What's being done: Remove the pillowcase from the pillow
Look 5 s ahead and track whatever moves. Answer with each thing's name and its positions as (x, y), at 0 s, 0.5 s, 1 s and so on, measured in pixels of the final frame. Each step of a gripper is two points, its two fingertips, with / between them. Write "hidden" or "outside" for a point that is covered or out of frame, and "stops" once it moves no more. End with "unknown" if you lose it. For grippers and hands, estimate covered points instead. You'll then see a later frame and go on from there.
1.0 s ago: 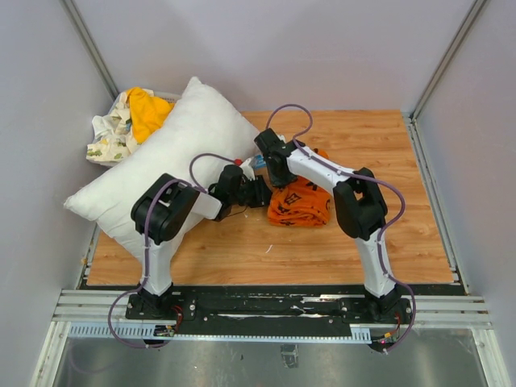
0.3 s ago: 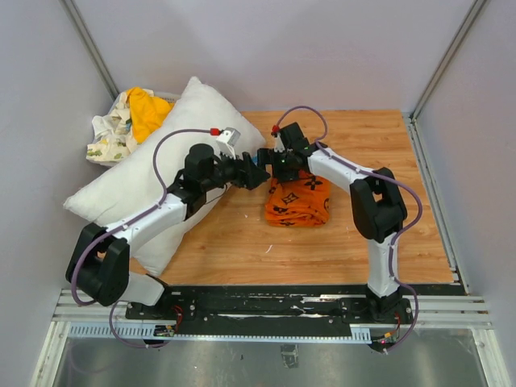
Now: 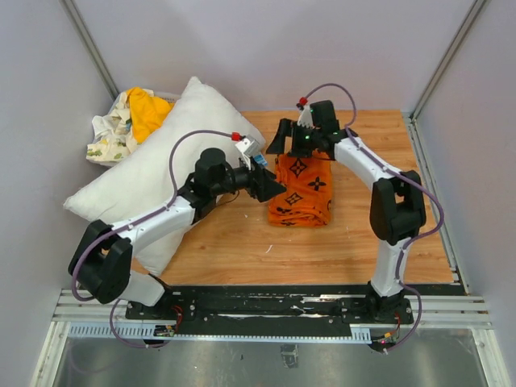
orange patterned pillowcase: (302, 188) (302, 188) (301, 189) (301, 190) (302, 188) (302, 187) (302, 187) (291, 184) (279, 179) stops
robot's left gripper: (275, 176)/(286, 187) (314, 174)/(317, 182) (305, 193)/(310, 198) (290, 206)/(294, 210) (277, 205)/(285, 211) (266, 167)/(284, 179) (249, 185)/(268, 194) (241, 186)/(261, 194) (231, 179)/(252, 182) (216, 148)/(240, 150) (179, 141)/(204, 137)
robot's right gripper: (267, 153)/(286, 156) (283, 154)/(295, 159) (287, 164)/(295, 170) (285, 161)/(291, 168) (290, 152)/(298, 161) (314, 137)/(330, 142) (320, 195)/(333, 203) (304, 198)/(315, 203) (288, 183)/(301, 189) (329, 147)/(347, 153) (343, 149)/(360, 159)

